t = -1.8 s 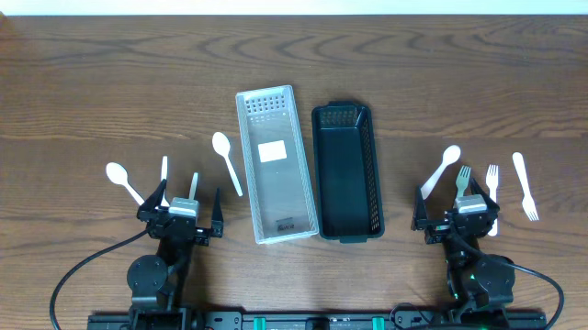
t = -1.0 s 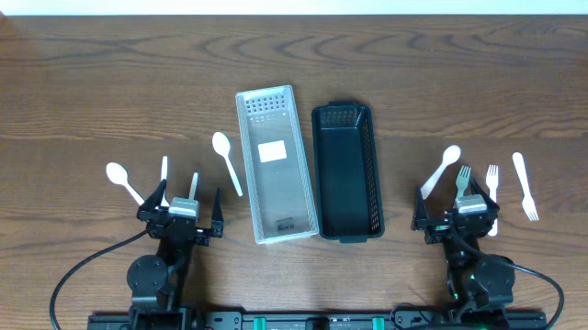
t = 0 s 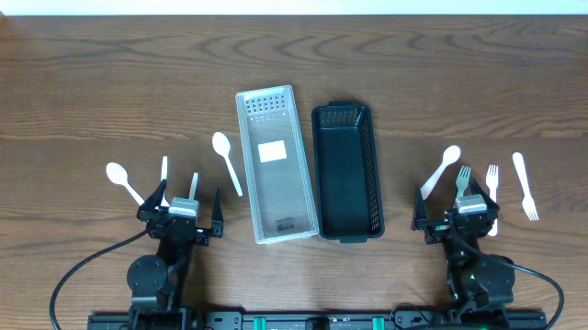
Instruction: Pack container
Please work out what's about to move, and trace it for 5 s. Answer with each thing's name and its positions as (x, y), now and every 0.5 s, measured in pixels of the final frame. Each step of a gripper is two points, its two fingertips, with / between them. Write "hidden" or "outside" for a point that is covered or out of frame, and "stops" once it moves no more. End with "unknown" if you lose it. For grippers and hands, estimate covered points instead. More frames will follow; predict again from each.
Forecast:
clear plastic basket: (277, 164) (277, 164) (277, 164) (277, 164) (277, 164) (280, 164) (287, 163) stops
robot's left gripper: (167, 182)/(216, 190) (168, 183)/(217, 188) (156, 130)/(207, 125) (173, 82)/(216, 77) (212, 116)/(213, 116) (243, 120)/(244, 120) (256, 124)/(257, 124) (224, 124)/(250, 122) (198, 150)/(230, 139) (204, 163)/(234, 153) (205, 171)/(233, 162)
robot's right gripper: (417, 187)/(469, 180) (418, 186)/(469, 181) (433, 137)/(488, 135) (416, 128)/(452, 126) (415, 136)/(449, 135) (414, 137)/(450, 136) stops

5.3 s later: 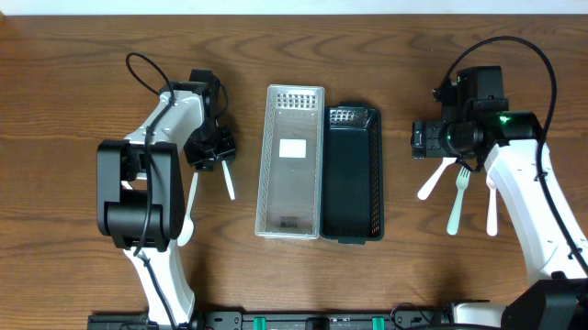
white plastic spoon: (224, 164) (220, 165) (220, 157) (281, 142) (285, 175) (286, 182) stops
robot's left gripper: (213, 169)/(225, 164) (219, 166)/(220, 166) (219, 155)/(220, 155) (282, 136)/(283, 136) (279, 161)/(294, 165) (214, 135)/(240, 139) (139, 192)/(193, 186) (164, 199)/(208, 192) (173, 209)/(214, 203) (176, 215)/(217, 208) (189, 213)/(204, 211)

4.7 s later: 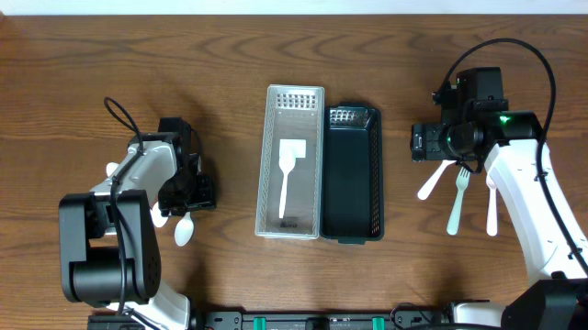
white plastic spoon: (187, 213) (194, 214) (195, 213) (196, 212) (266, 171) (298, 173) (301, 184) stops
robot's left gripper: (183, 214)/(210, 210) (192, 213)/(201, 211) (196, 211)/(197, 211) (195, 210)/(196, 210) (265, 140)/(266, 140) (297, 168)/(307, 171) (259, 145)/(303, 156) (105, 154)/(143, 121) (106, 190)/(135, 157) (122, 200)/(150, 169) (134, 193)/(146, 179)
robot's right gripper: (412, 144)/(453, 144) (412, 145)/(453, 144) (412, 145)/(453, 144) (412, 145)/(453, 144) (412, 145)/(453, 144) (412, 145)/(453, 144) (411, 150)/(453, 149) (411, 154)/(454, 153) (411, 154)/(455, 153) (411, 155)/(455, 153) (411, 159)/(455, 158)

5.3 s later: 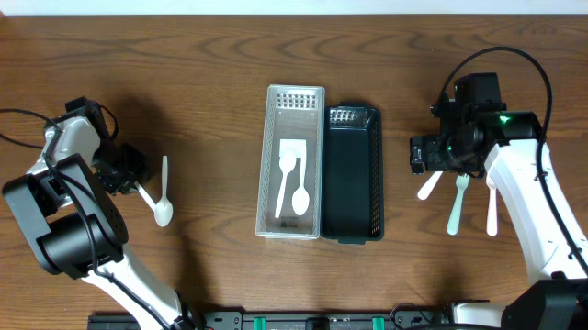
white plastic spoon: (135, 184) (140, 174) (145, 163) (191, 163) (271, 174) (297, 178) stops
robot's left gripper: (137, 191)/(144, 182) (140, 188)/(141, 187) (135, 190)/(135, 190) (211, 138)/(212, 138) (290, 165)/(291, 165) (275, 168)/(296, 174) (138, 144)/(184, 135) (143, 182)/(181, 168) (152, 192)/(188, 180) (157, 192)/(187, 183) (168, 189)/(176, 186)

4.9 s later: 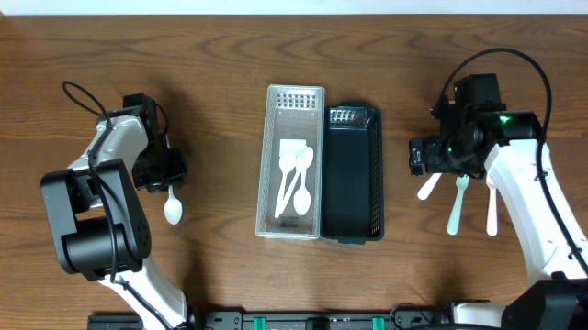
white plastic spoon: (171, 192) (174, 191) (190, 183) (254, 150) (276, 178) (284, 186) stops
robot's left gripper: (167, 189)/(177, 186) (171, 188)/(173, 188) (180, 177)/(181, 177) (279, 142)/(280, 142) (284, 163)/(302, 168) (232, 129)/(281, 143) (104, 146)/(157, 128) (101, 148)/(153, 128) (101, 149)/(153, 129) (102, 155)/(154, 135) (102, 156)/(154, 136)
robot's right gripper: (411, 162)/(456, 161) (411, 162)/(456, 161) (411, 162)/(456, 161) (410, 162)/(456, 161) (410, 162)/(457, 161) (425, 117)/(476, 120) (464, 132)/(514, 150) (441, 174)/(483, 191) (435, 181)/(476, 197) stops

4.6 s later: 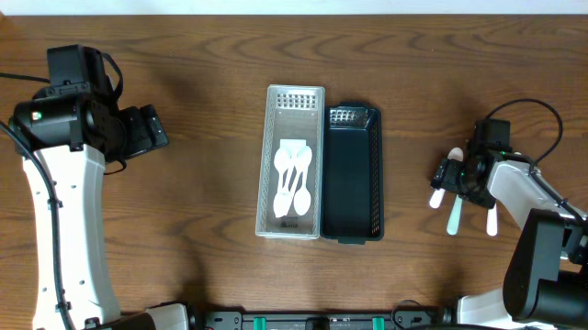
mint green plastic fork: (458, 200) (458, 200) (458, 200) (458, 200) (458, 200) (460, 200) (463, 201) (458, 187) (415, 132) (358, 155) (348, 167)
robot's right gripper: (438, 181)/(473, 195) (436, 180)/(476, 196) (456, 165)/(497, 186) (454, 178)/(494, 200) (446, 188)/(485, 208) (454, 191)/(482, 205) (466, 196)/(471, 199) (464, 194)/(468, 195) (400, 113)/(404, 113) (352, 153)/(355, 154) (342, 141)/(361, 143)

